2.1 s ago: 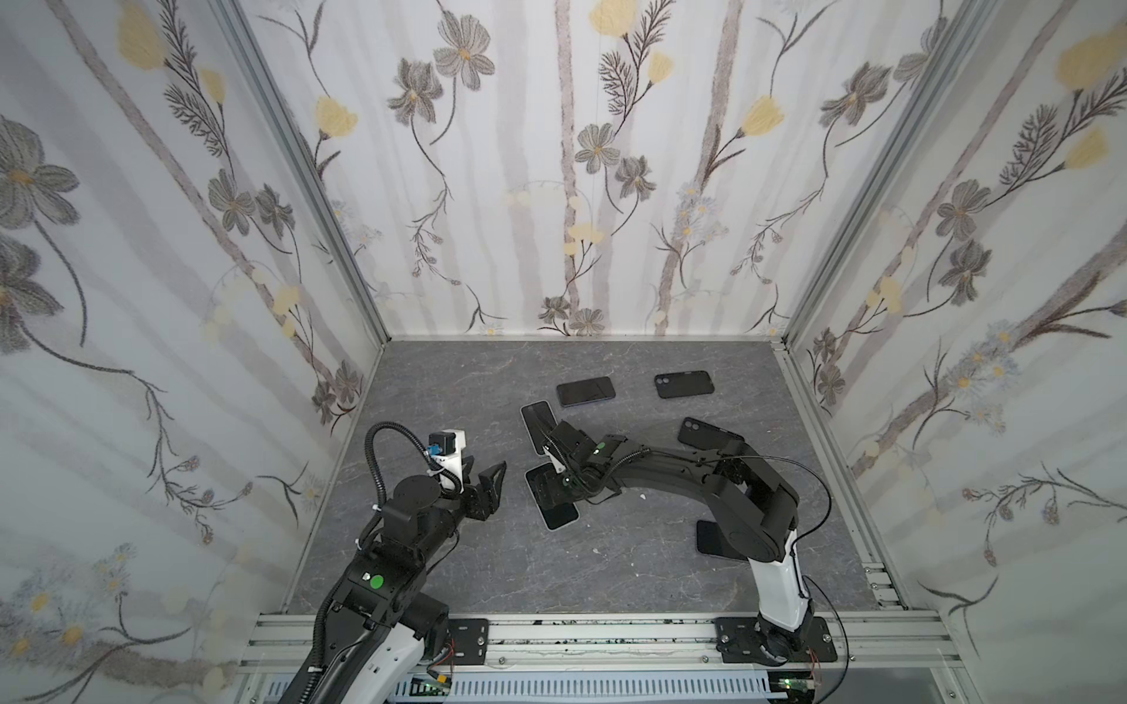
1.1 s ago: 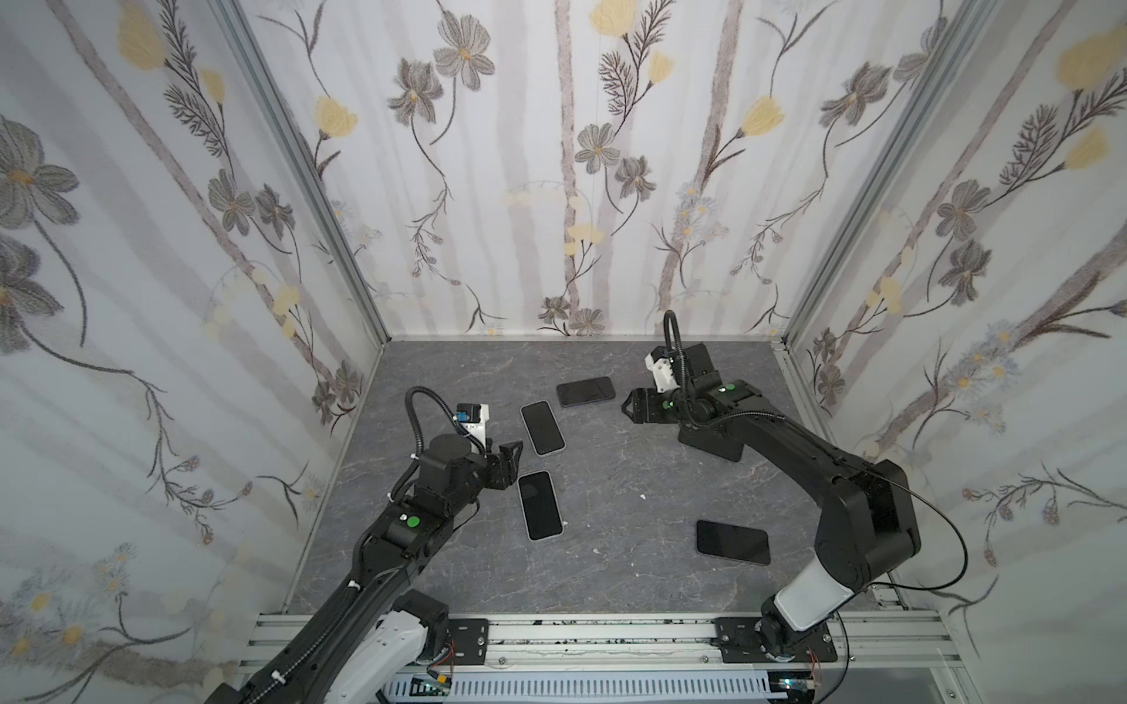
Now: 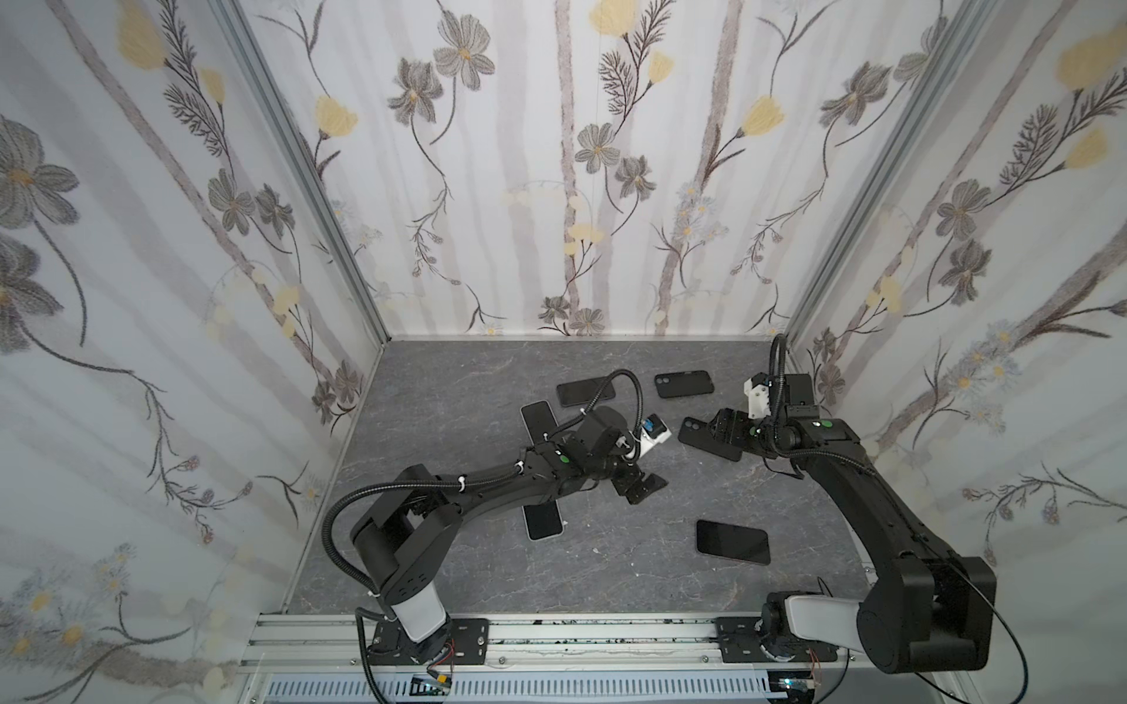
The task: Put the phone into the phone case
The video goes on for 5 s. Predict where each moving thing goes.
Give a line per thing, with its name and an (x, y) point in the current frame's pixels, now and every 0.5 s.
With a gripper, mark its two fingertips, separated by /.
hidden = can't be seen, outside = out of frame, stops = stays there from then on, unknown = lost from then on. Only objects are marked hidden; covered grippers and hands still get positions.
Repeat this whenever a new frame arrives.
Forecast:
black phone: (733, 542) (733, 542) (733, 542) (727, 540) (702, 532) (674, 520) (655, 502) (646, 473) (637, 456) (632, 450) (638, 442)
robot's left gripper: (641, 445)/(664, 481) (708, 491)/(715, 536) (724, 515)/(728, 561) (731, 523)/(734, 560) (717, 526)/(719, 556) (667, 508)/(672, 537) (650, 489)/(657, 518) (641, 455)/(650, 485) (628, 434)/(638, 467) (620, 436)/(630, 471) (620, 438)/(628, 474)
robot's right gripper: (708, 427)/(742, 437) (739, 389)/(778, 398) (760, 385)/(806, 393) (760, 396)/(807, 402) (757, 399)/(804, 404) (739, 395)/(778, 403) (717, 400)/(749, 407) (699, 408)/(723, 412) (658, 431)/(673, 428) (642, 450)/(646, 447) (642, 454)/(642, 454)

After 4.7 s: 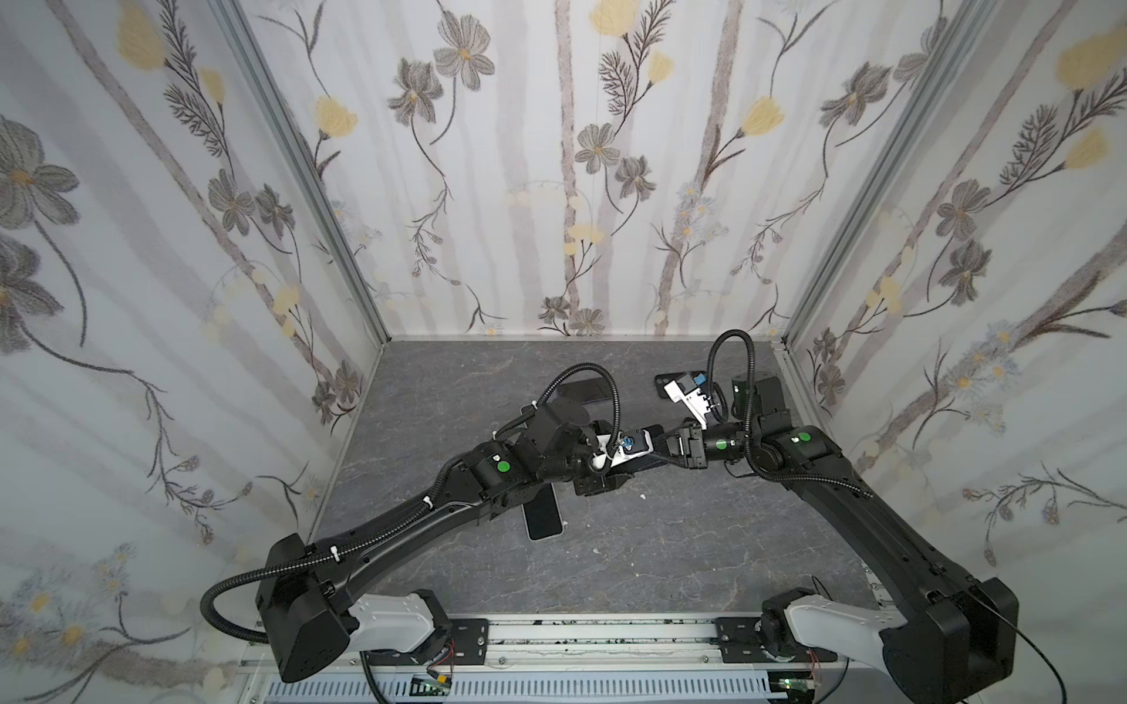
black phone: (630, 449) (644, 437) (701, 413) (756, 417) (769, 429) (759, 439) (754, 442) (749, 442) (734, 445) (718, 447) (701, 451)
black phone case: hidden (711, 438) (711, 438) (711, 438) (711, 438) (711, 438) (711, 438) (706, 439) (685, 454) (664, 469) (647, 481)
robot's left gripper: (622, 438)/(631, 473) (618, 433)/(629, 480) (616, 406)/(645, 449) (658, 391)/(689, 411) (667, 418)/(690, 427) (663, 431)/(683, 439) (668, 428)/(688, 435) (671, 418)/(691, 424) (658, 420)/(677, 428) (627, 444)/(643, 451) (592, 482)/(610, 486)
robot's right gripper: (642, 451)/(644, 449) (642, 453)/(642, 453) (714, 410)/(715, 411) (774, 415)/(776, 416) (769, 435)/(771, 436) (759, 442)/(761, 442) (757, 444)/(760, 445) (755, 441)/(757, 442) (753, 438)/(756, 439) (742, 440)/(744, 441) (701, 450)/(703, 451)

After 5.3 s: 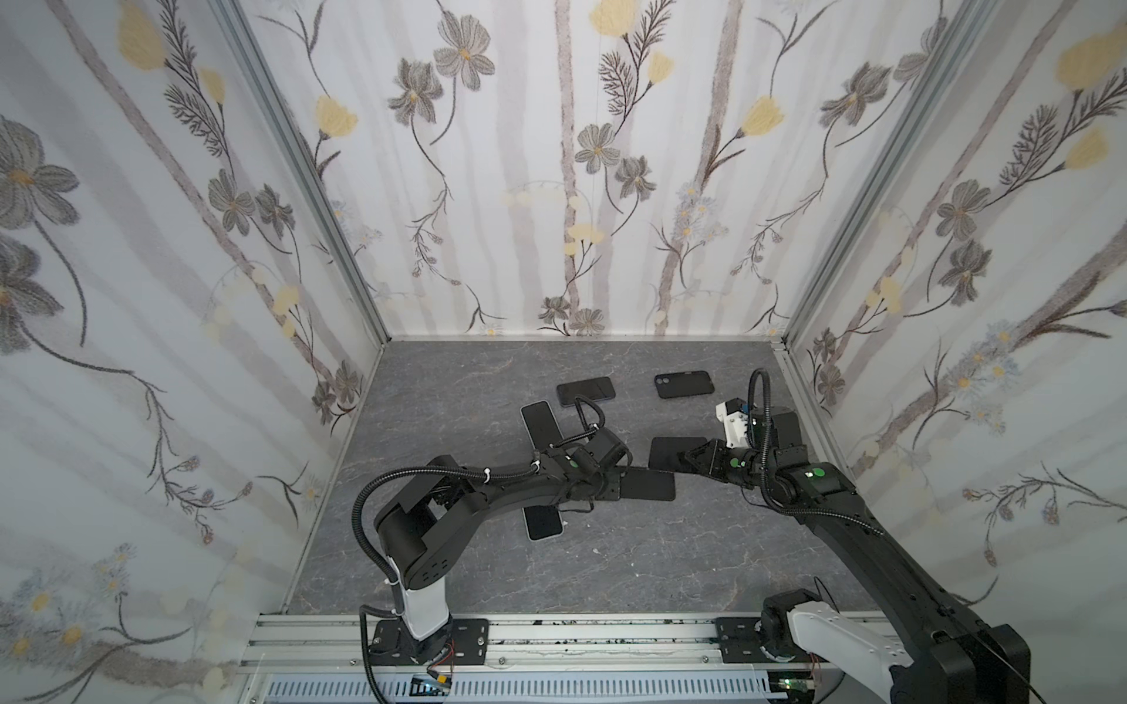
black phone: (687, 456) (667, 467) (653, 473) (647, 473) (645, 473) (642, 475) (640, 478) (639, 480) (640, 485) stops
robot's right gripper: (687, 455)/(689, 456) (668, 472)/(670, 473) (656, 474)/(657, 476) (652, 474)/(653, 476) (649, 473)/(651, 474) (647, 477)/(648, 478) (647, 479)/(649, 480) (648, 482)/(650, 484) (654, 485)/(662, 489) (657, 487)/(669, 492) (658, 495)/(667, 499)

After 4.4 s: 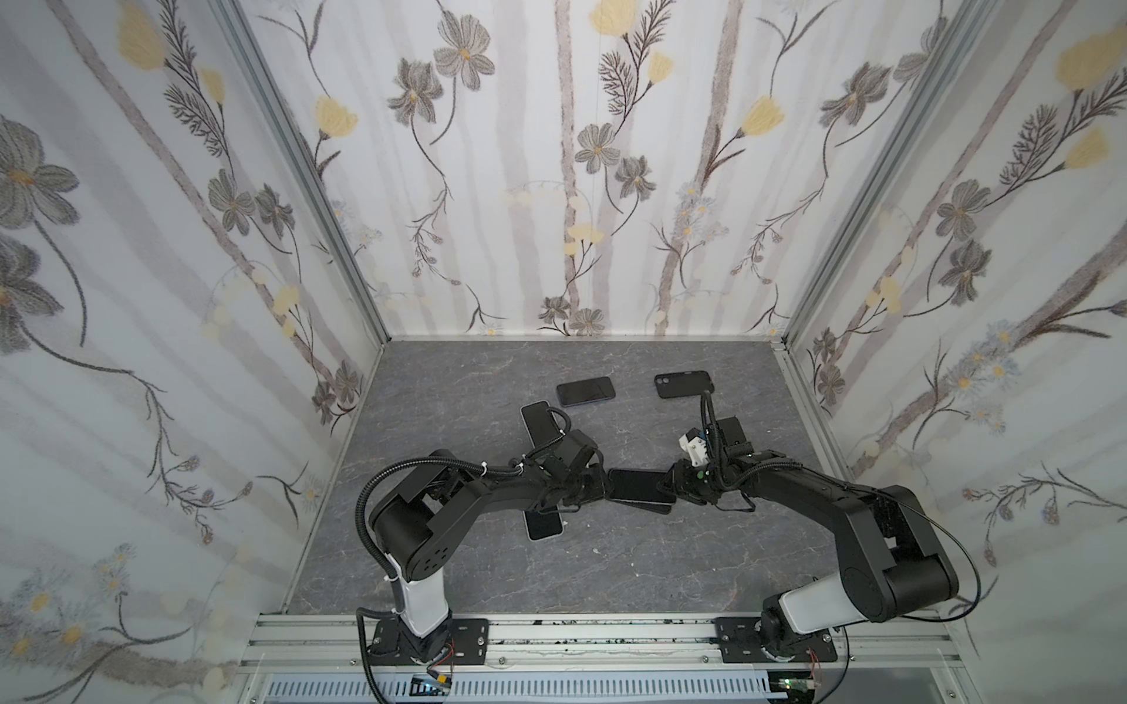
robot's right gripper: (657, 487)/(669, 492) (658, 492)/(667, 496) (658, 499)/(669, 504) (668, 488)/(682, 493) (674, 494)/(682, 497) (671, 504)/(677, 506) (672, 505)/(677, 507) (667, 505)/(671, 506) (664, 495)/(671, 497) (667, 499)/(672, 501) (667, 507)/(670, 507)

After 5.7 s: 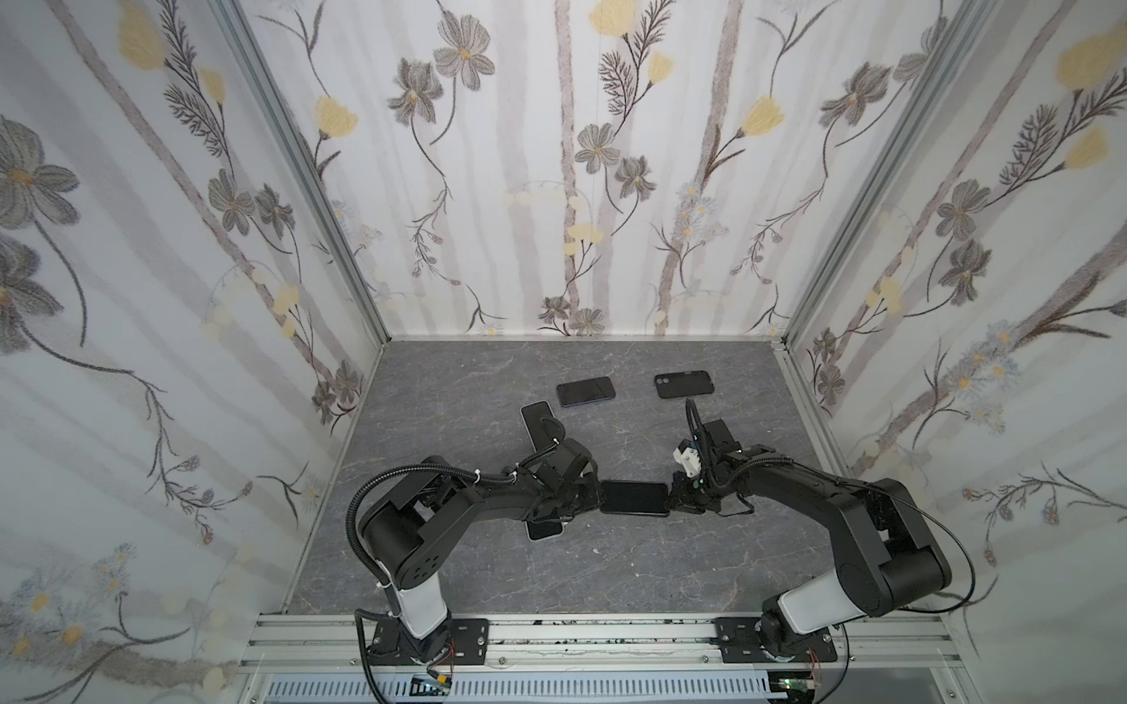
robot's left gripper: (599, 500)/(605, 498) (599, 500)/(604, 498) (597, 491)/(604, 488) (598, 486)/(605, 484) (598, 485)/(605, 483) (598, 483)/(605, 481) (597, 486)/(604, 484) (597, 486)/(604, 485) (597, 487)/(603, 486) (597, 487)/(603, 485) (600, 459)/(607, 458)
robot's right gripper: (667, 511)/(670, 512) (667, 511)/(670, 512) (667, 481)/(678, 482) (670, 484)/(675, 484) (669, 488)/(673, 489) (667, 489)/(670, 490) (666, 491)/(668, 491) (666, 493)/(669, 494) (665, 495)/(669, 495) (665, 494)/(669, 494) (658, 450)/(661, 449)

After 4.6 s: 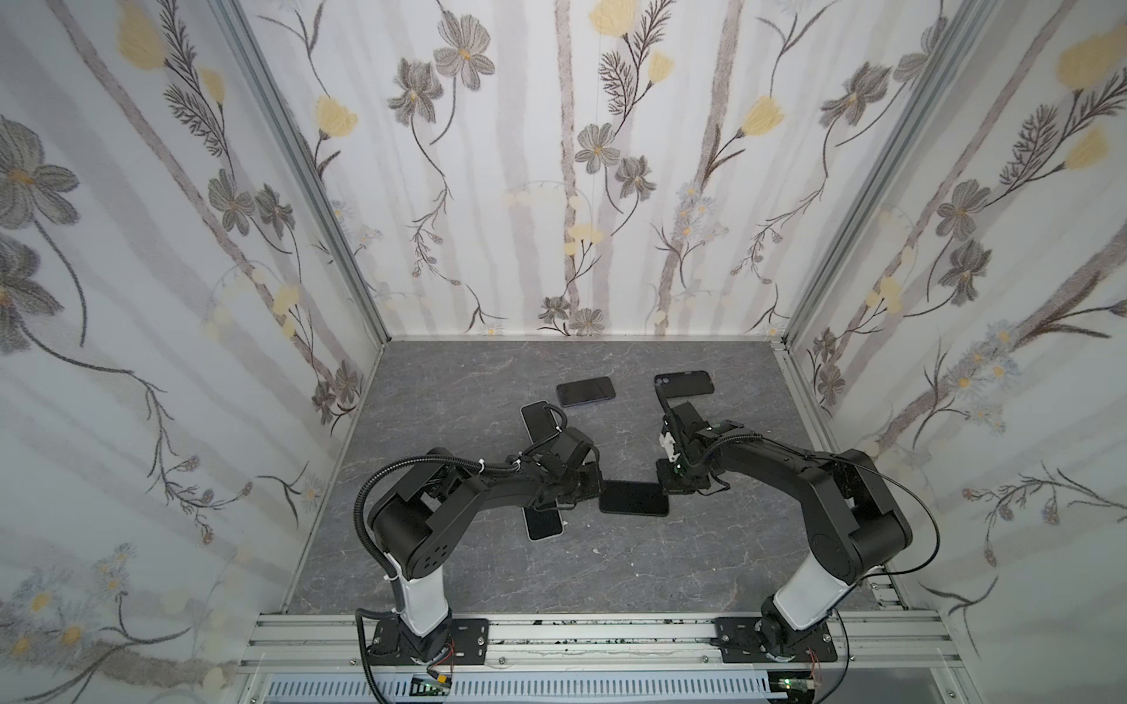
black phone: (634, 498) (634, 498) (634, 498) (634, 498) (634, 498) (634, 498) (628, 501) (617, 505) (601, 505) (586, 503) (585, 503)
black phone case: (634, 498) (634, 498) (634, 498) (634, 498) (634, 498) (634, 498) (628, 501) (617, 505) (601, 505) (586, 503) (585, 503)
robot's left gripper: (597, 486)/(603, 485) (598, 447)/(605, 446) (571, 417)/(597, 427) (529, 411)/(572, 437) (528, 413)/(569, 441) (527, 416)/(568, 445) (527, 417)/(568, 446) (523, 413)/(565, 442) (518, 410)/(561, 438) stops
robot's right gripper: (665, 493)/(668, 493) (655, 436)/(659, 436) (633, 474)/(653, 432) (640, 511)/(643, 465) (638, 514)/(640, 471) (636, 521)/(638, 480) (622, 510)/(631, 484) (602, 506)/(628, 495) (581, 507)/(610, 503) (566, 502)/(600, 501) (574, 450)/(607, 453)

